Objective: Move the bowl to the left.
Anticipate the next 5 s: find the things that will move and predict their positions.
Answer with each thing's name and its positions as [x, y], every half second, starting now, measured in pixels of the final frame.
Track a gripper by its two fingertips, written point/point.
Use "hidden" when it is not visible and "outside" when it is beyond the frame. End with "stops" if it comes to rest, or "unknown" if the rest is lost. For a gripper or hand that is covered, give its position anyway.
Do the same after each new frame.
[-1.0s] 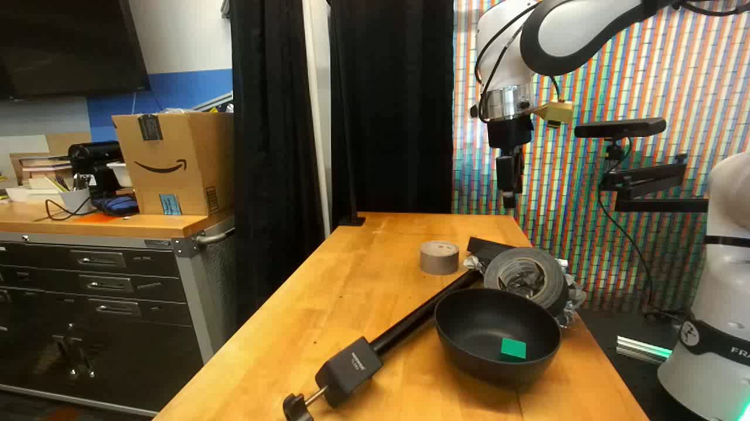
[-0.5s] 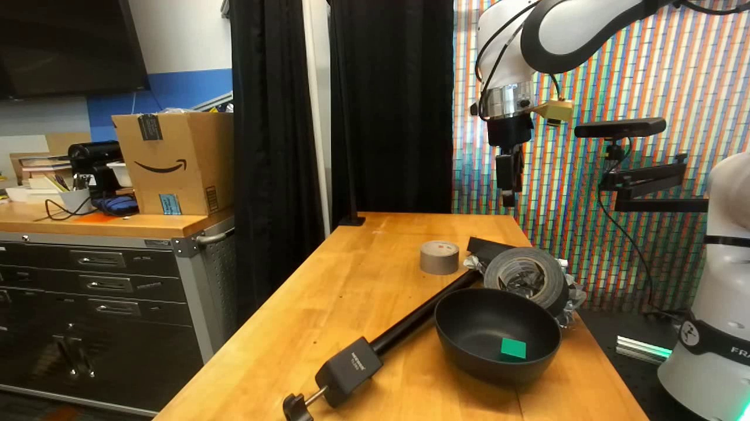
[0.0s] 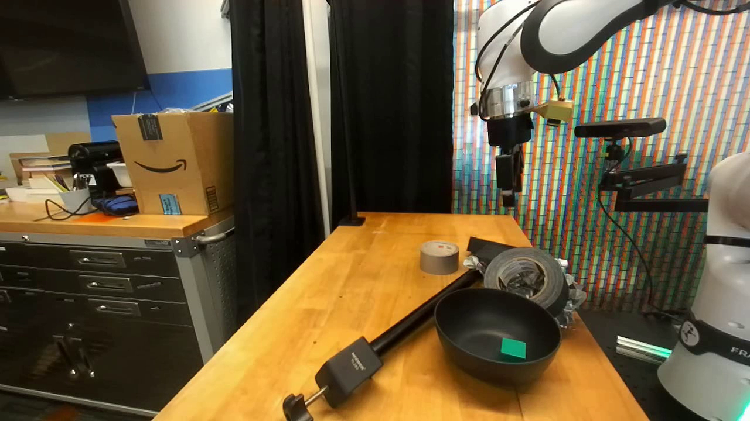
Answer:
gripper: [516, 191]/[509, 206] [511, 194]/[510, 209] [495, 197]/[502, 215] [472, 200]/[485, 223] [460, 211]/[475, 235] [462, 217]/[473, 243] [461, 226]/[472, 257] [459, 259]/[474, 292] [462, 280]/[480, 314] [464, 289]/[483, 320] [474, 302]/[485, 319]

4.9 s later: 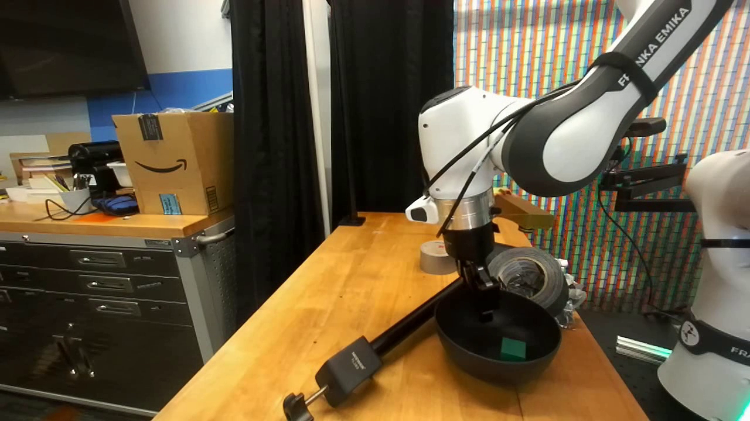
black bowl: [497, 334] [502, 339] [524, 360] [547, 383] [559, 402] [539, 409] [520, 416] [501, 420] [483, 420] [476, 420] [476, 420]
green block: [513, 349] [517, 354] [560, 377] [607, 402] [641, 420] hidden hidden hidden hidden hidden hidden
gripper: [473, 301]/[485, 319] [478, 310]/[481, 314] [479, 309]/[482, 313] [489, 330]/[494, 335] [484, 366]/[491, 372] [468, 395]/[477, 401] [446, 410]/[455, 416] outside outside outside outside

